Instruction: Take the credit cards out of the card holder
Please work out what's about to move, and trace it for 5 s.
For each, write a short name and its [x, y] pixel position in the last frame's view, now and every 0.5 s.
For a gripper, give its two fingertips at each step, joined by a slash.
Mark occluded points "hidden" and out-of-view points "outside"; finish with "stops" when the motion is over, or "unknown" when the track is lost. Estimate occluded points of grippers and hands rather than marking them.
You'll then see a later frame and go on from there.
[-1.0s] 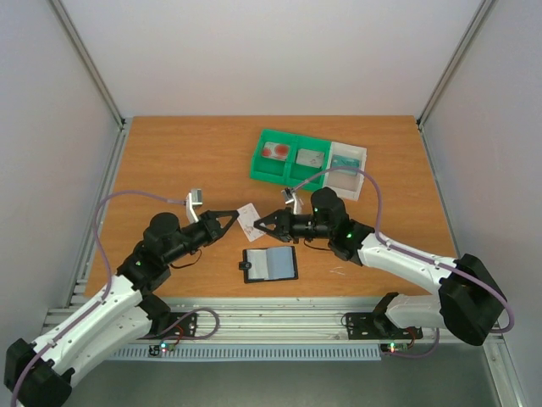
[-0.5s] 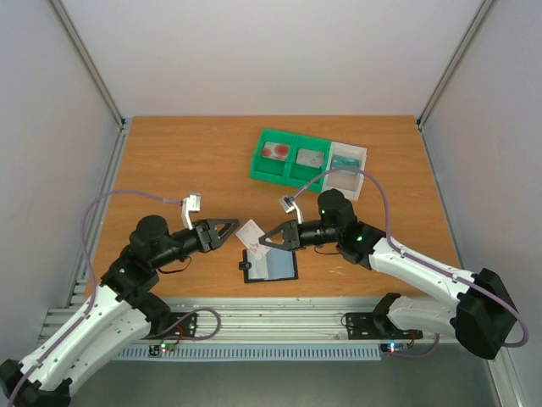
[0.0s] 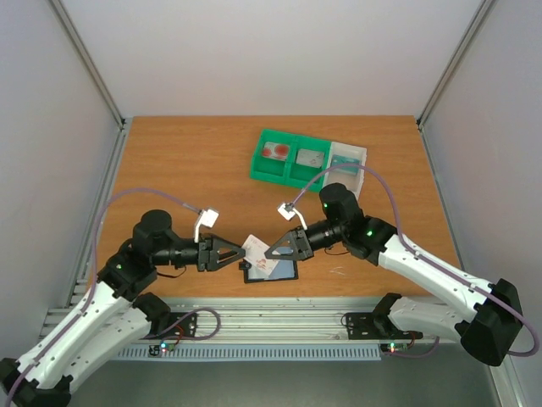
white patterned credit card: [261, 255] [266, 253] [261, 235] [252, 218] [252, 216] [251, 215] [256, 216] [275, 191] [306, 169] [311, 158] [310, 155]
robot's left gripper: [241, 250]/[245, 254] [252, 252]/[252, 252] [249, 236]/[249, 236] [241, 223]/[241, 223] [241, 221]/[241, 221] [240, 221]/[241, 221] [231, 227]/[241, 223] [217, 234]/[238, 230] [218, 242]/[241, 239] stops
robot's right gripper: [267, 257]/[267, 257] [267, 257]/[268, 251] [264, 242]/[270, 235] [263, 230]/[264, 229] [263, 230]/[263, 229] [263, 228]/[263, 228] [266, 231]/[266, 231] [285, 197]/[285, 197] [311, 175]/[311, 175] [316, 161]/[316, 161] [311, 159]/[311, 159]

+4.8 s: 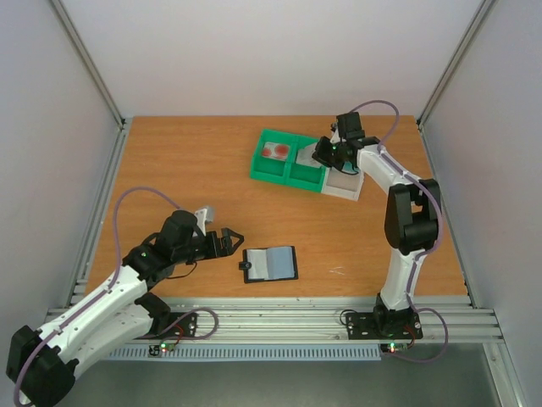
robot's left gripper: [220, 244]/[243, 240] [219, 246]/[242, 241] [219, 246]/[242, 241] [225, 255]/[243, 250] [234, 259]/[247, 254] [233, 259]/[245, 255] [240, 261]/[245, 259] [242, 259]/[243, 259] [238, 258]/[243, 256] [213, 241]/[239, 236] [179, 214]/[209, 214]
robot's right gripper: [313, 156]/[313, 156] [309, 158]/[309, 158] [313, 154]/[316, 155] [317, 156]/[322, 157] [307, 197]/[316, 198] [287, 254]/[296, 251] [279, 262]/[289, 259] [275, 259]/[278, 258] [277, 257]/[280, 256] [289, 244]/[313, 235] [306, 214]/[338, 202]

